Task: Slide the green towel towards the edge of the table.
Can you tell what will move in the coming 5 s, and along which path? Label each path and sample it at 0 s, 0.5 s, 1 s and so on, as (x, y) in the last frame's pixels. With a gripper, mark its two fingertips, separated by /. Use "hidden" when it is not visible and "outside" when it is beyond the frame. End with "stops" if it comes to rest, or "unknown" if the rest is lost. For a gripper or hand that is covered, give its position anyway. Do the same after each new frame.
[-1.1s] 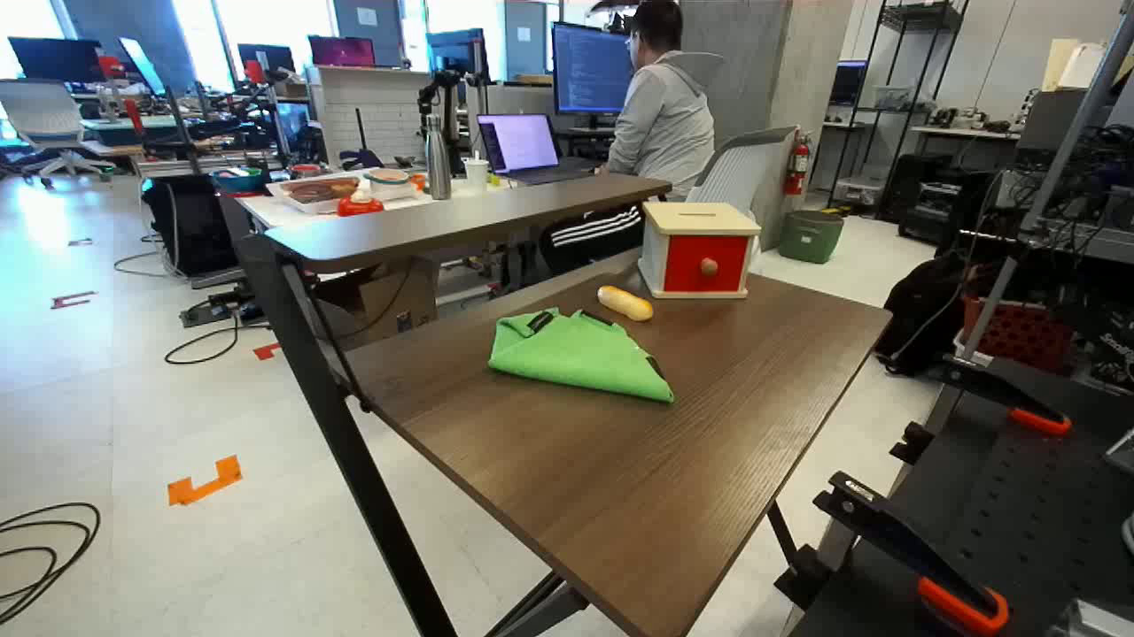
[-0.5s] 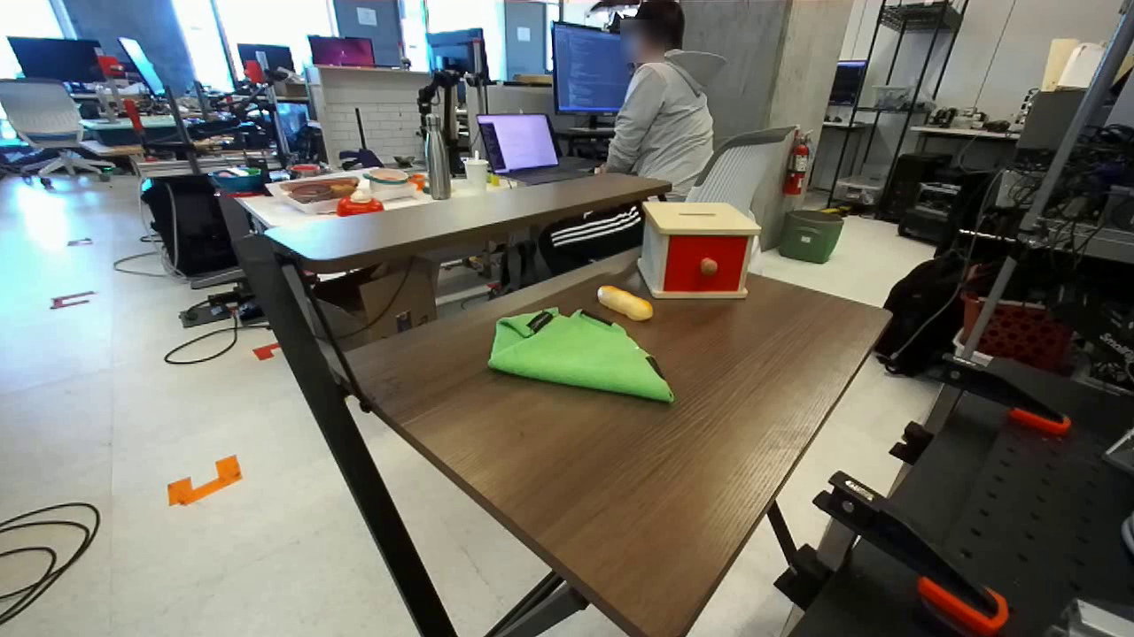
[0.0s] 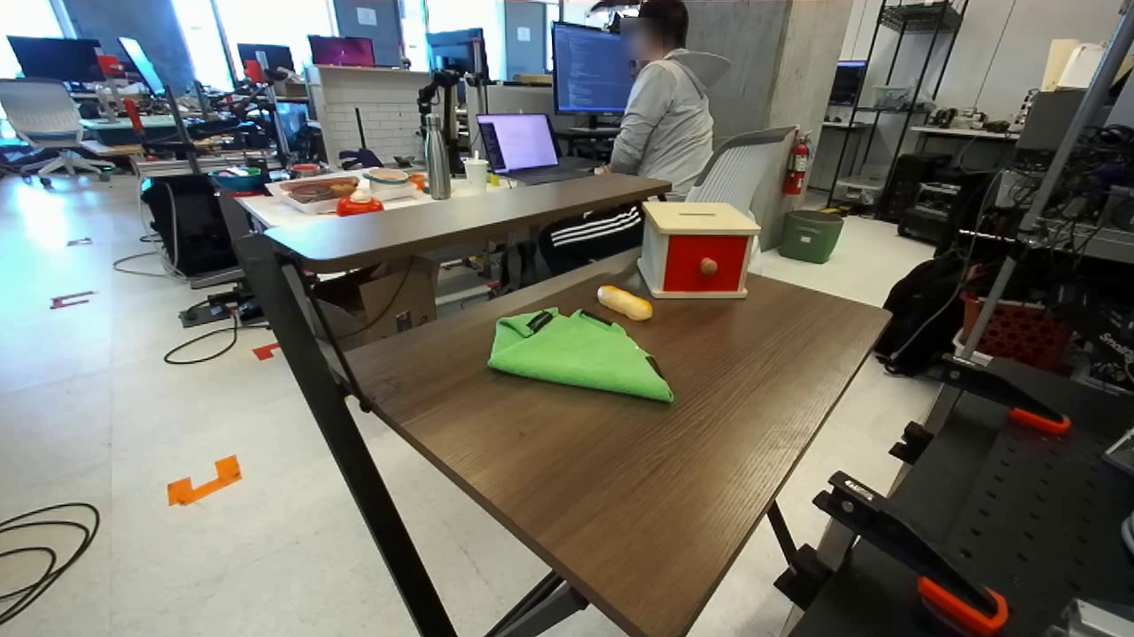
green towel: (578, 354) (578, 354) (578, 354) (578, 354) (578, 354) (578, 354) (579, 354) (580, 355) (581, 356) (598, 378) (615, 401)
gripper: outside (912, 113)/(937, 129) (724, 180)/(712, 201) (617, 213)/(587, 236) (599, 268)/(567, 295) (599, 276)/(569, 303) (611, 295)/(584, 329) (598, 327)/(573, 367) (598, 343)/(575, 384) (609, 369)/(594, 416) (622, 394)/(622, 449)

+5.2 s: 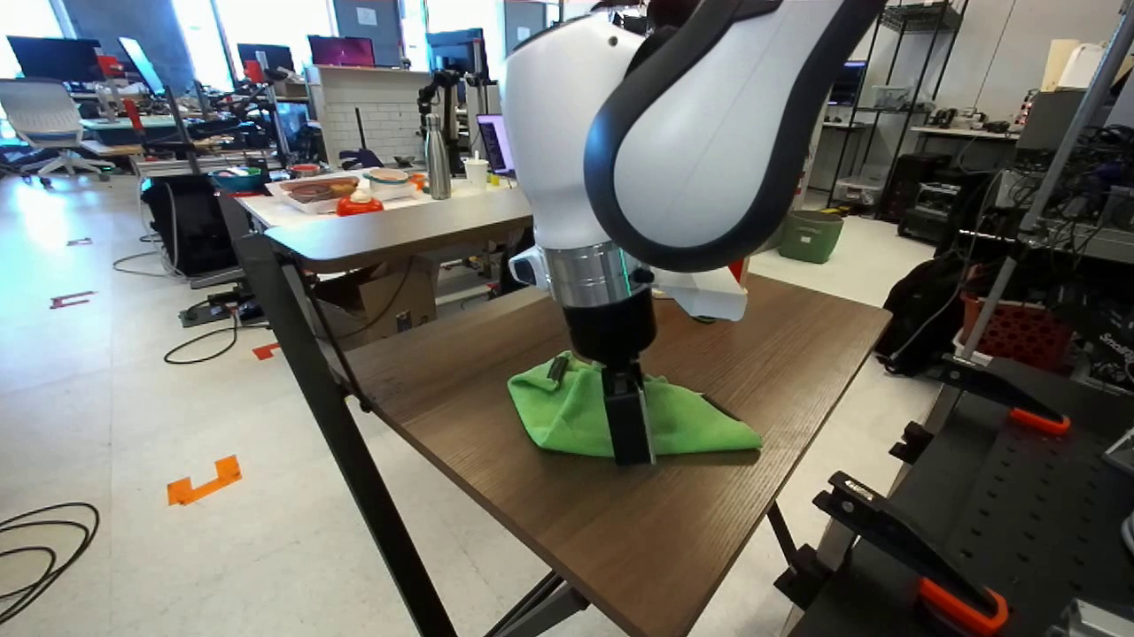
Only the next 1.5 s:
green towel: (622, 410) (629, 449) (633, 472) (626, 472)
gripper: (633, 408)/(641, 469) (639, 436)/(662, 507) (640, 455)/(672, 533) (631, 440)/(653, 520)

